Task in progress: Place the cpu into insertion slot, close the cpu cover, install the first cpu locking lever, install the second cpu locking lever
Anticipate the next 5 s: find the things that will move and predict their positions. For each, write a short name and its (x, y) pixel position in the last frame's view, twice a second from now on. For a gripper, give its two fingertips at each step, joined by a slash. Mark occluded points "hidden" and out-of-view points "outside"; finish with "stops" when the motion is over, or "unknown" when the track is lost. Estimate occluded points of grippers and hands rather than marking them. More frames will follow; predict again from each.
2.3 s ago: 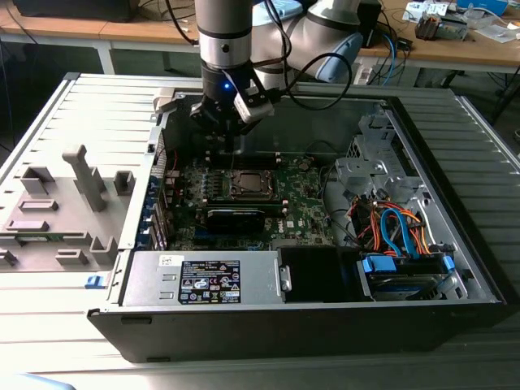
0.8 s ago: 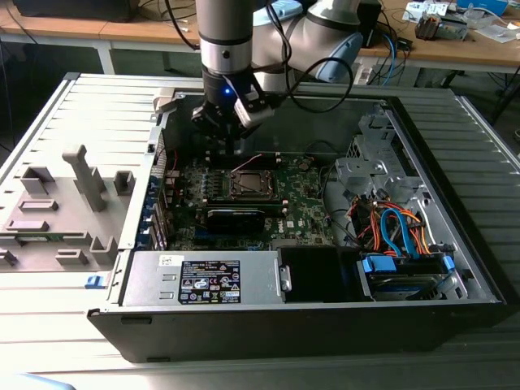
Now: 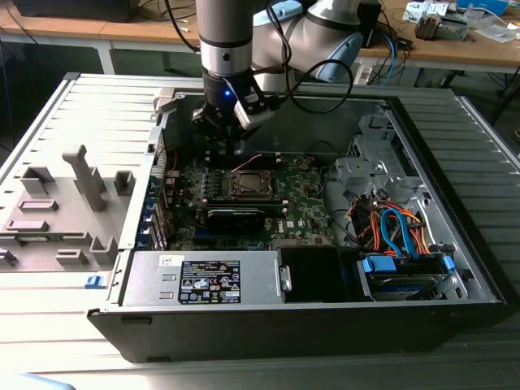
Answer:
gripper: (231, 156)/(230, 156) (231, 156)/(230, 156) (231, 157)/(231, 157) (233, 159)/(233, 159) (235, 161)/(234, 161) (236, 164)/(236, 164) (237, 166)/(236, 166) (237, 166)/(236, 166) (239, 168)/(238, 168) (247, 169)/(246, 169) (252, 170)/(251, 170)

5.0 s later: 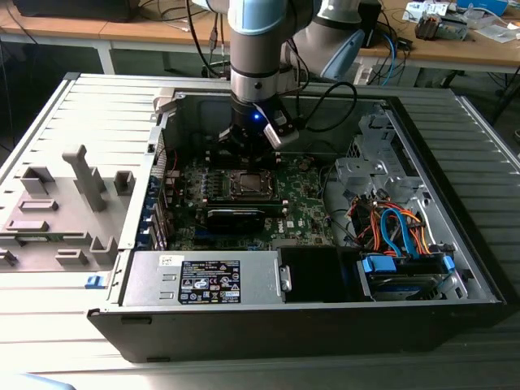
gripper: (252, 170)/(251, 170) (256, 171)/(256, 171) (260, 171)/(259, 171) (260, 169)/(259, 169) (260, 167)/(260, 167) (260, 171)/(260, 171) (261, 176)/(260, 176) (261, 178)/(260, 178) (262, 176)/(261, 176) stops

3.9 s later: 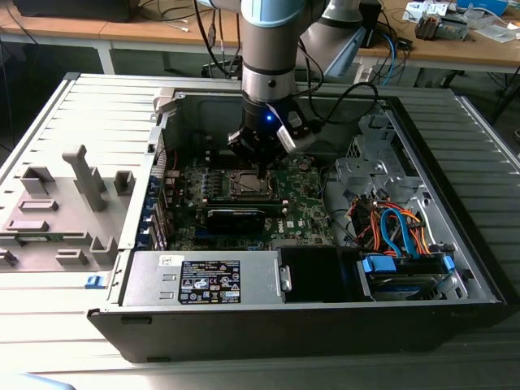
gripper: (262, 177)/(261, 177) (262, 173)/(262, 173) (262, 173)/(262, 173) (263, 175)/(262, 175) (263, 181)/(262, 181) (263, 188)/(262, 188) (262, 193)/(262, 194) (256, 196)/(255, 196) (248, 197)/(247, 197) (243, 198)/(243, 198) (237, 197)/(237, 197)

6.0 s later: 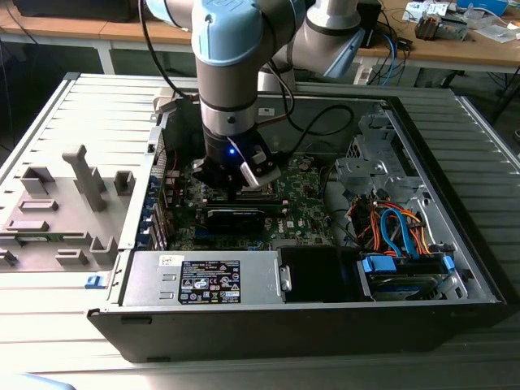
gripper: (233, 199)/(232, 199) (232, 197)/(231, 197) (227, 197)/(226, 197) (226, 197)/(226, 197) (226, 197)/(226, 197) (226, 195)/(226, 195) (226, 195)/(226, 195) (226, 195)/(226, 195) (227, 190)/(226, 190) (232, 194)/(231, 194) (240, 194)/(239, 194)

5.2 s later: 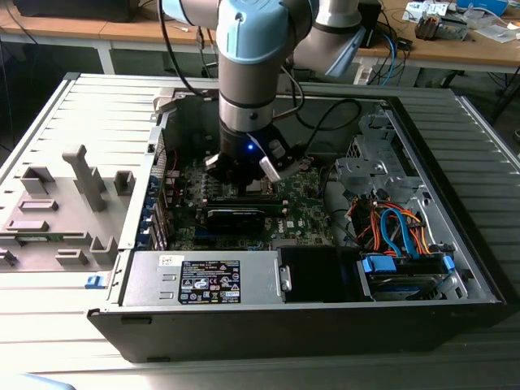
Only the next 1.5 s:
gripper: (242, 193)/(242, 193) (250, 189)/(250, 189) (254, 184)/(253, 184) (254, 182)/(253, 183)

